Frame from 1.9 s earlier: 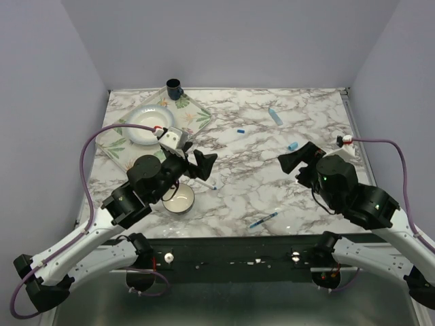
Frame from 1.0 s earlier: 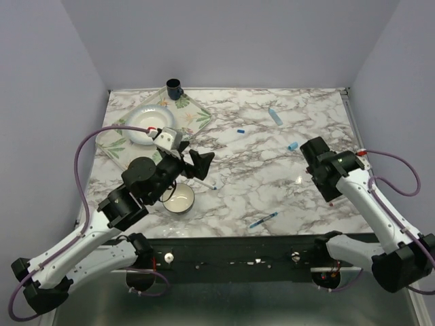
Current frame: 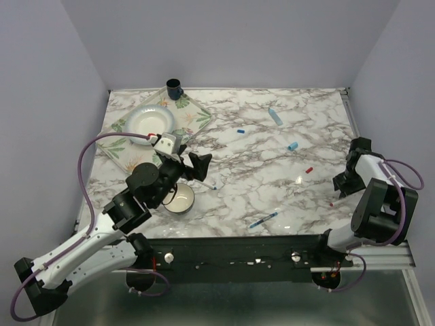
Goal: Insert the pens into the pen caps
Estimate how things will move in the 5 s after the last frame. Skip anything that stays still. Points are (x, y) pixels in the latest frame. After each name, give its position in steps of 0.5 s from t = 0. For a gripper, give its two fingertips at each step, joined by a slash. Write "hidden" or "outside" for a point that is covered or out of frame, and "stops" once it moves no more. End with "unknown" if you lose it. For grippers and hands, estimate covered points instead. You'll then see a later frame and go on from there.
white pen with red tip: (343, 199) (343, 199) (343, 199) (341, 197) (335, 185) (321, 168) (267, 158) (245, 160) (245, 158) (239, 155) (208, 144)
robot's left gripper: (187, 145)/(211, 154) (188, 144)/(212, 153) (188, 144)/(212, 152) (186, 143)/(210, 151) (185, 143)/(209, 150) (211, 151)/(231, 162) (234, 166)/(248, 179) (238, 167)/(249, 178) (244, 171)/(246, 173) (241, 169)/(241, 169) (199, 149)/(199, 149)
robot's right gripper: (338, 191)/(342, 197) (341, 194)/(345, 202) (341, 197)/(346, 205) (343, 196)/(345, 198) (341, 191)/(342, 192) (321, 163)/(321, 163) (266, 155)/(266, 156) (245, 160)/(245, 160) (241, 158)/(242, 158) (252, 155)/(262, 160) (304, 153)/(314, 166)

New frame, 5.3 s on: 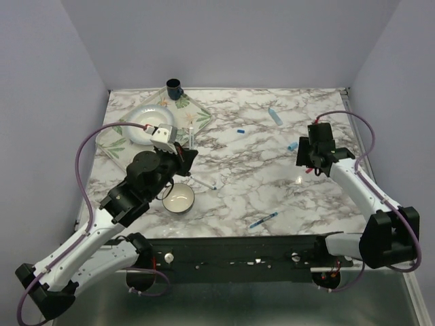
white pen with red tip: (191, 138) (190, 138) (188, 137) (187, 137) (185, 136) (182, 136) (179, 135) (176, 134) (174, 134) stops
robot's left gripper: (195, 150)/(195, 150) (194, 150)/(194, 150) (192, 149)/(192, 149) (190, 148)/(190, 148) (188, 147)/(188, 147) (186, 146)/(186, 146) (184, 146)/(184, 146) (181, 145)/(181, 145) (179, 144)/(179, 144) stops
robot's right gripper: (302, 161)/(318, 162) (302, 171)/(306, 165) (308, 169)/(310, 163) (309, 168)/(311, 162) (309, 170)/(310, 163) (308, 168)/(310, 162) (308, 172)/(310, 167) (308, 171)/(309, 166) (306, 170)/(307, 167) (307, 155)/(312, 153) (308, 163)/(310, 163)

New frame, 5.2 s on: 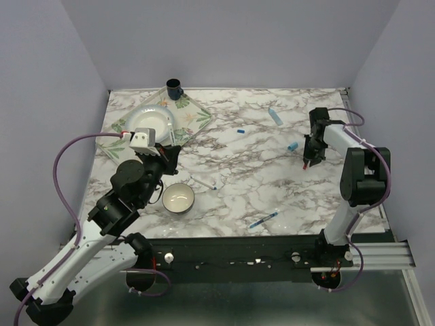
white pen with red tip: (172, 134) (172, 134) (168, 133) stops
red pen cap: (305, 166) (307, 166) hidden hidden hidden hidden (275, 183) stops
robot's right gripper: (307, 165)/(310, 165) (305, 167)/(308, 168) (307, 167)/(307, 167) (295, 171)/(295, 171) (280, 181)/(280, 181) (278, 188)/(278, 173) (271, 150)/(292, 139) (260, 142)/(276, 158) (272, 168)/(279, 179) (275, 174)/(280, 185) (275, 179)/(280, 189)

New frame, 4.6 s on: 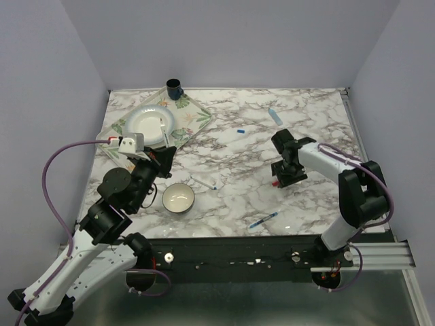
white pen with red tip: (164, 134) (166, 134) (189, 140) (230, 148) (235, 153) (236, 156) stops
red pen cap: (275, 183) (275, 183) (279, 178) (278, 139) (253, 135) (243, 135) (243, 137) (242, 136) (243, 134) (242, 141) (242, 143)
robot's left gripper: (173, 146)/(173, 146) (175, 146)/(175, 146) (187, 148)/(187, 148) (229, 162)/(229, 162) (237, 171)/(237, 171) (235, 170)/(235, 170) stops
robot's right gripper: (275, 176)/(280, 186) (276, 181)/(279, 189) (278, 184)/(278, 184) (279, 137)/(279, 137) (245, 133)/(245, 133) (245, 132)/(245, 132) (243, 136)/(243, 136) (241, 135)/(241, 135) (242, 134)/(242, 134) (243, 140)/(243, 140) (240, 146)/(240, 146)

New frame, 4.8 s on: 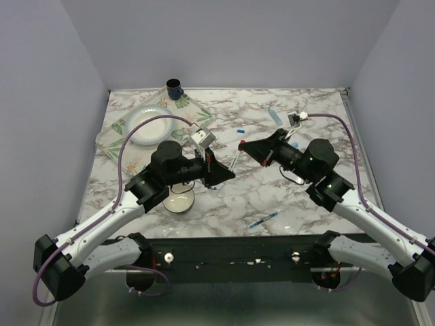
white pen with red tip: (235, 160) (236, 155) (235, 155) (226, 161) (224, 162) (225, 162) (227, 163) (230, 165) (236, 165) (242, 164) (241, 168)
red pen cap: (241, 145) (242, 140) (240, 141) (231, 148) hidden hidden (232, 148) (236, 151) (242, 151) (251, 152) (249, 156)
robot's right gripper: (240, 145)/(240, 145) (241, 143)/(241, 143) (243, 141)/(252, 136) (227, 136)/(235, 131) (225, 139)/(229, 136) (226, 141)/(228, 140) (228, 146)/(228, 146) (231, 151)/(232, 151) (235, 155)/(235, 154) (244, 154)/(245, 153) (242, 157)/(242, 157)

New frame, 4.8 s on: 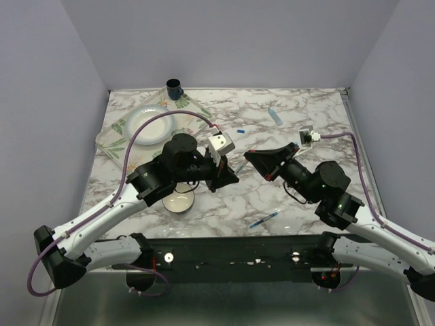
white pen with red tip: (242, 166) (240, 170) (238, 174) (236, 175) (235, 174) (233, 163) (229, 142) (240, 163) (244, 177) stops
red pen cap: (250, 154) (248, 158) (246, 163) (245, 163) (245, 163) (240, 153) (231, 131) (240, 152) (242, 165) hidden (241, 168)
robot's left gripper: (238, 175)/(238, 175) (237, 177)/(237, 177) (236, 182)/(236, 182) (234, 181)/(234, 181) (234, 184)/(234, 184) (232, 170)/(232, 170) (231, 147)/(231, 147) (242, 177)/(242, 177) (246, 187)/(248, 186) (236, 181)/(251, 179) (187, 149)/(208, 153)
robot's right gripper: (244, 155)/(244, 155) (244, 160)/(245, 159) (240, 167)/(240, 166) (237, 166)/(238, 166) (238, 172)/(238, 171) (236, 175)/(238, 172) (250, 190)/(259, 181) (269, 197)/(284, 197) (276, 198)/(291, 202) (280, 204)/(294, 210) (257, 212)/(268, 205)

